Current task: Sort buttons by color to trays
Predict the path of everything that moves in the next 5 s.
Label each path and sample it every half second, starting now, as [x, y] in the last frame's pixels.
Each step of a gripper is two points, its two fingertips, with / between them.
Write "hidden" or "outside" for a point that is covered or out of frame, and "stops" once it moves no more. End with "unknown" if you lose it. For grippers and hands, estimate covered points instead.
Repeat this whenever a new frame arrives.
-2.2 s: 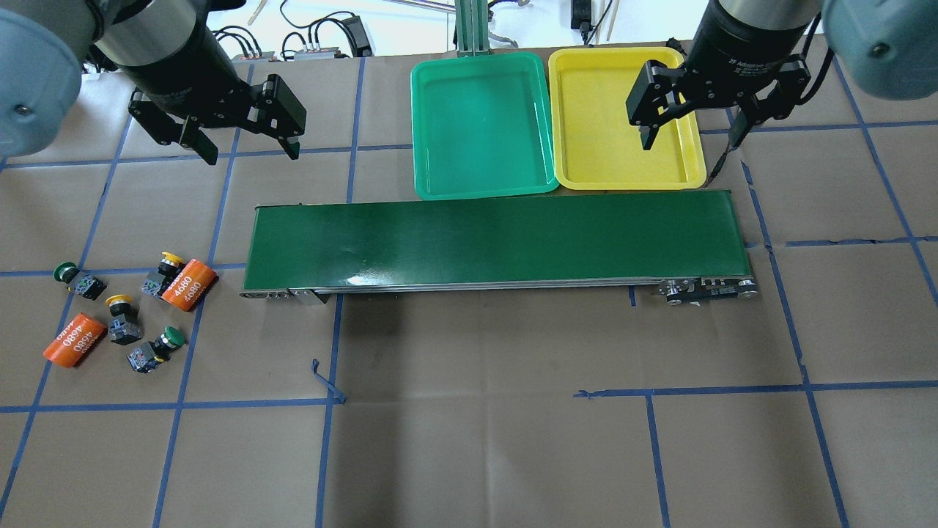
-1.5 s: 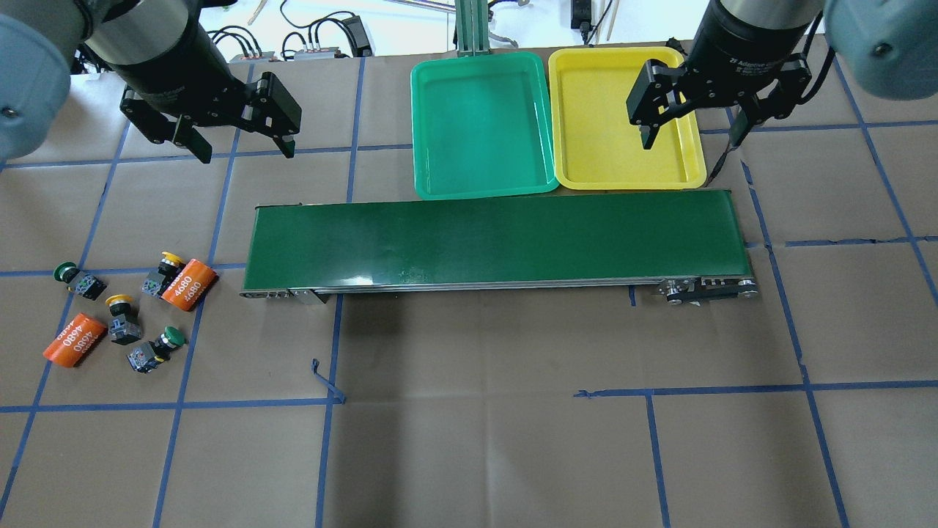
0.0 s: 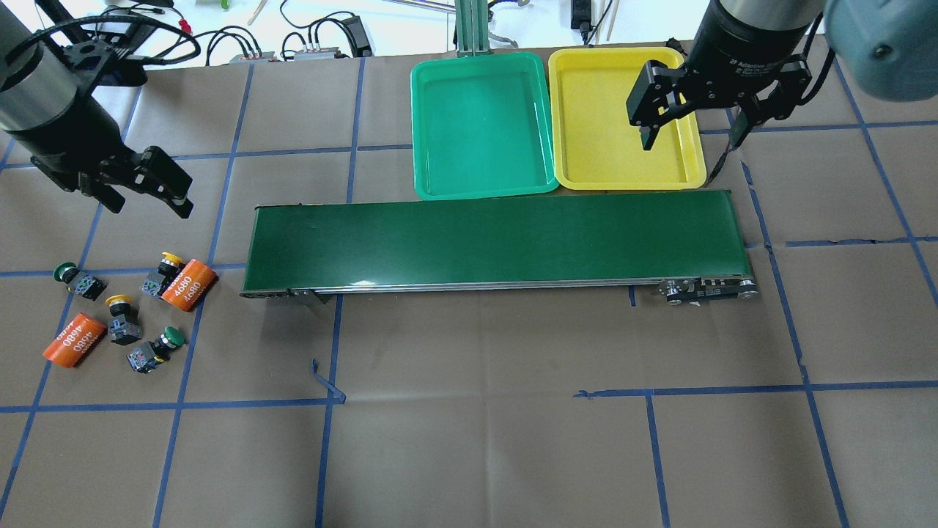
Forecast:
orange cylinder marked 4680: [188, 285] [188, 285] [188, 285] [188, 285] [188, 285] [184, 278] [179, 269] [215, 243] [240, 244] [264, 247] [288, 249]
robot's left gripper: [124, 207]/[189, 212] [107, 237]/[158, 252] [130, 246]/[166, 273] [160, 260]/[190, 289] [180, 281]/[207, 307] [185, 284]/[204, 302] [177, 268]/[194, 284] [207, 241]/[221, 263] [266, 240]/[268, 267] [284, 239]/[281, 267] [290, 243]/[287, 270]
robot's right gripper: [648, 143]/[728, 141] [648, 143]/[728, 141] [648, 143]/[728, 141] [648, 143]/[728, 141] [648, 143]/[728, 141] [648, 143]/[728, 141] [646, 145]/[725, 141] [642, 184]/[705, 155] [624, 238]/[645, 182] [627, 236]/[621, 175] [625, 228]/[616, 166]

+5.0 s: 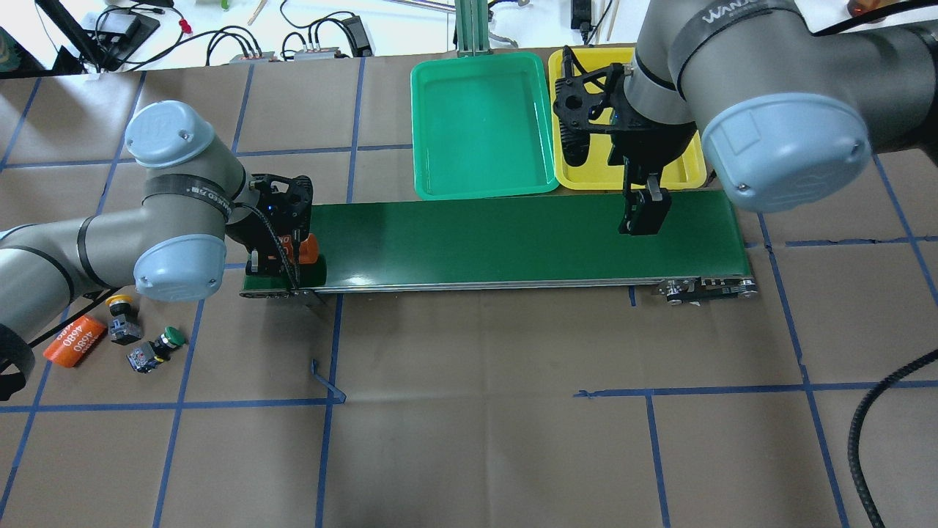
orange cylinder marked 4680: [290, 249] [312, 245] [339, 245] [369, 246] [398, 245] [427, 244] [456, 244] [487, 242] [517, 242] [548, 241] [578, 239]
yellow push button: hidden [158, 277] [158, 277] [158, 277] [158, 277] [159, 277] [161, 277] [161, 270] [167, 253] [209, 231] [290, 234]
robot's left gripper: [291, 242]/[288, 270] [278, 218]/[274, 267] [188, 211]/[194, 261] [115, 233]/[138, 273] [129, 261]/[161, 288] [139, 273]/[172, 294] [143, 277]/[171, 292] [146, 276]/[161, 285] [145, 256]/[159, 269] [199, 227]/[202, 248] [282, 225]/[279, 247]
robot's right gripper: [625, 228]/[616, 167] [625, 242]/[615, 181] stops

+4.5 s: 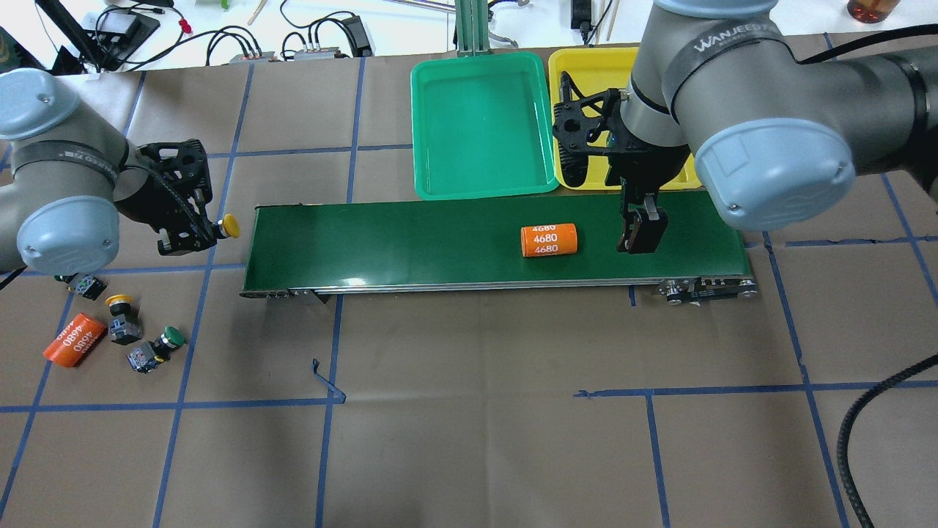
orange cylinder marked 4680: [550, 241] [580, 239] [612, 238] [644, 237] [676, 236] [707, 235] [741, 235] hidden hidden [815, 279] [817, 281]
yellow push button: [213, 230] [295, 235] [321, 238] [346, 241] [372, 243] [402, 241] [432, 240] [463, 239] [494, 238] [522, 237] [551, 221]
green push button: [155, 349] [155, 349] [155, 349] [155, 349] [155, 349] [155, 349] [155, 349] [155, 347] [154, 314] [190, 258] [240, 236]
robot's left gripper: [204, 226]/[207, 247] [285, 225]/[282, 247] [300, 227]/[295, 253] [289, 212]/[281, 262] [186, 232]/[188, 281] [133, 303]/[134, 350] [143, 331]/[145, 377] [152, 339]/[153, 369] [143, 320]/[144, 341] [184, 246]/[181, 268] [258, 228]/[255, 251]
robot's right gripper: [623, 247]/[613, 186] [624, 248]/[613, 187] [624, 251]/[613, 191] [624, 252]/[613, 192] [623, 251]/[613, 191] [617, 250]/[610, 191] [574, 246]/[572, 191] [509, 261]/[514, 208] [501, 270]/[504, 219] [533, 258]/[532, 209] [566, 257]/[565, 223]

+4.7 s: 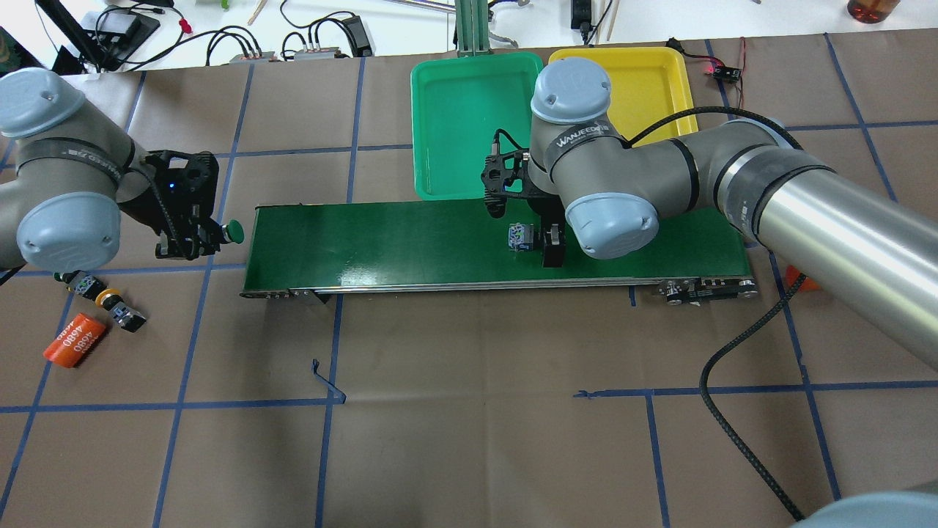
yellow push button: [533, 236] [564, 211] [594, 186] [624, 160] [622, 153] [620, 148] [620, 148] hidden hidden [620, 148] [620, 148]
green push button: [215, 235] [256, 238] [297, 240] [338, 243] [367, 243] [395, 241] [424, 240] [454, 239] [483, 239] [514, 239] [542, 234]
yellow push button: [122, 311] [122, 311] [122, 311] [122, 311] [122, 311] [122, 311] [122, 311] [122, 311] [122, 311] [122, 311] [124, 288]
robot's left gripper: [212, 231]/[209, 254] [283, 231]/[280, 253] [300, 232]/[298, 258] [275, 210]/[274, 259] [155, 217]/[166, 263] [99, 245]/[110, 290] [108, 288]/[86, 338] [119, 306]/[83, 354] [135, 301]/[102, 347] [132, 303]/[112, 332] [123, 281]/[116, 298]
robot's right gripper: [547, 259]/[546, 211] [574, 251]/[573, 226] [616, 229]/[614, 212] [633, 171]/[631, 153] [629, 142]/[628, 120] [630, 145]/[629, 96] [594, 179]/[595, 130] [523, 232]/[531, 181] [495, 259]/[495, 207] [523, 254]/[511, 205] [563, 244]/[554, 200]

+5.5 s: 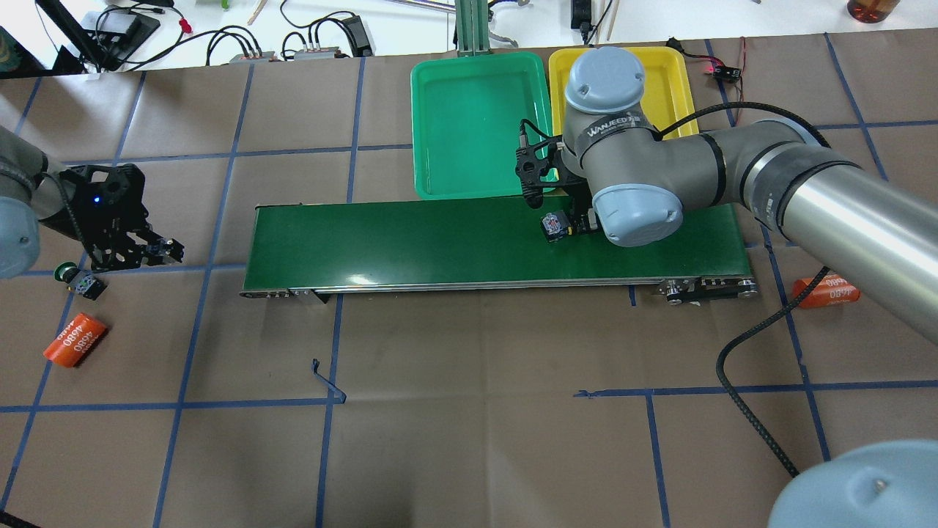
green push button: [567, 221] [579, 163] [544, 128] [517, 161] [517, 174] [517, 175] hidden hidden hidden hidden [517, 175]
yellow push button: [158, 248] [243, 239] [291, 248] [313, 246] [342, 245] [371, 245] [401, 244] [431, 244] [460, 242] [489, 241] [517, 239]
orange cylinder marked 4680: [73, 340] [73, 340] [73, 340] [73, 340] [73, 340] [73, 340] [73, 340] [73, 340] [76, 342] [65, 313] [132, 257]
robot's left gripper: [162, 245]/[159, 263] [242, 236]/[241, 253] [293, 242]/[292, 259] [306, 227]/[304, 259] [240, 200]/[243, 246] [111, 223]/[126, 266] [42, 280]/[70, 312] [53, 318]/[82, 342] [72, 333]/[90, 350] [61, 306]/[76, 321] [133, 246]/[141, 268]
robot's right gripper: [581, 226]/[577, 206] [592, 172]/[589, 151] [555, 135]/[556, 115] [516, 149]/[520, 120] [522, 143]/[527, 98] [545, 160]/[549, 114] [563, 207]/[563, 157] [524, 232]/[520, 180] [507, 260]/[502, 208] [506, 266]/[502, 215] [526, 258]/[523, 209]

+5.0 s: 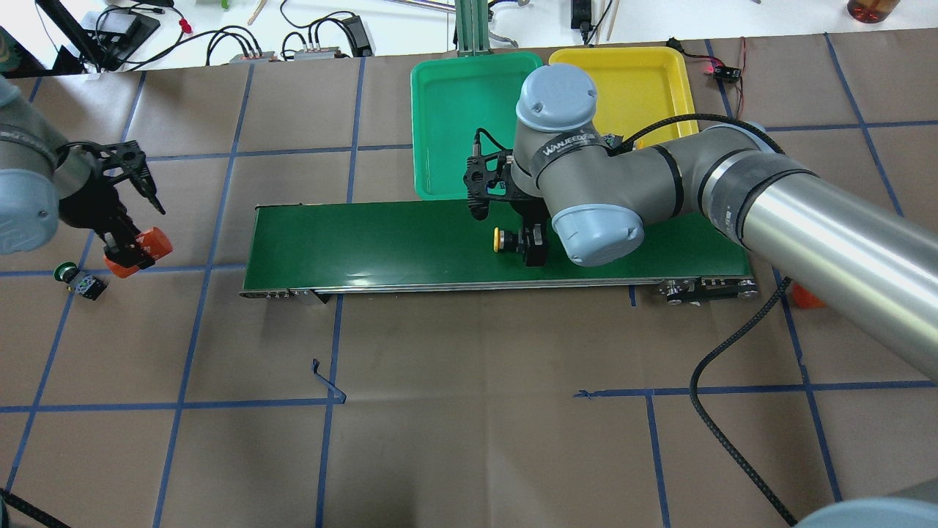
yellow push button: [519, 239] [548, 231] [575, 217] [596, 191] [615, 118] [623, 98] [621, 87] hidden hidden hidden hidden
orange cylinder marked 4680: [138, 252] [217, 244] [275, 239] [287, 243] [309, 245] [337, 244] [367, 243] [397, 243] [428, 242] [460, 240] [490, 239]
robot's left gripper: [141, 243]/[149, 265] [244, 225]/[244, 251] [283, 231]/[281, 256] [293, 235]/[291, 260] [286, 216]/[283, 262] [189, 200]/[196, 248] [93, 213]/[103, 258] [74, 236]/[65, 283] [84, 259]/[61, 304] [93, 271]/[73, 306] [85, 266]/[75, 287]
robot's right gripper: [529, 257]/[527, 208] [555, 247]/[554, 209] [583, 232]/[582, 215] [601, 197]/[599, 180] [615, 124]/[613, 108] [630, 94]/[626, 72] [642, 90]/[634, 45] [638, 130]/[628, 86] [619, 201]/[609, 152] [600, 219]/[594, 166] [597, 219]/[592, 166]

